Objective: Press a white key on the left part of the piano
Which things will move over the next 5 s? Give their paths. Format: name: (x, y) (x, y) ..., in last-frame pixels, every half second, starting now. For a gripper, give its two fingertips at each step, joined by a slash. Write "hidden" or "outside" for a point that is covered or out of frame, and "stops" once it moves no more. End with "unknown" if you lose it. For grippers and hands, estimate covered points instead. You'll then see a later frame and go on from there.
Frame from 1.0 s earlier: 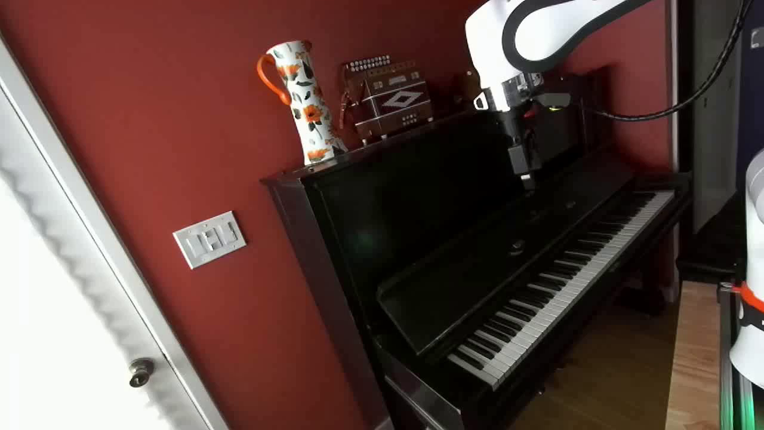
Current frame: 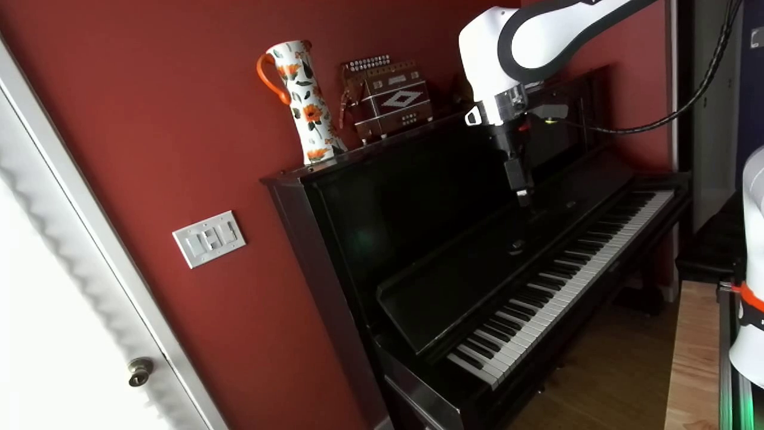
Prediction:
gripper: (530, 187)/(528, 204) (514, 258)/(522, 277) (512, 263)/(521, 282) (521, 294)/(518, 318) (518, 320)/(508, 345) (520, 325)/(510, 349) (521, 328)/(512, 345) (517, 343)/(516, 346) (517, 347)/(516, 347) (513, 351)/(513, 351) (512, 353)/(512, 353)

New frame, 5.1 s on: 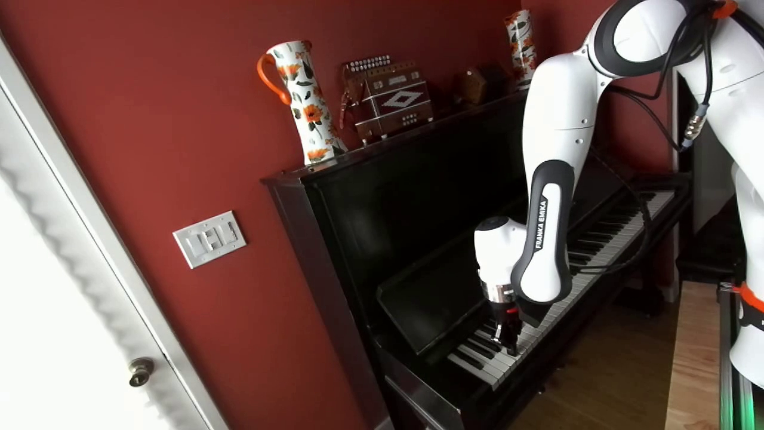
gripper: (513, 353)/(512, 353) (513, 356)/(513, 356) (513, 356)/(513, 356) (513, 356)/(513, 356) (511, 355)/(511, 355) (503, 346)/(503, 346) (500, 330)/(495, 337) (501, 313)/(489, 333) (501, 299)/(488, 322) (502, 287)/(492, 310) (507, 267)/(499, 290)

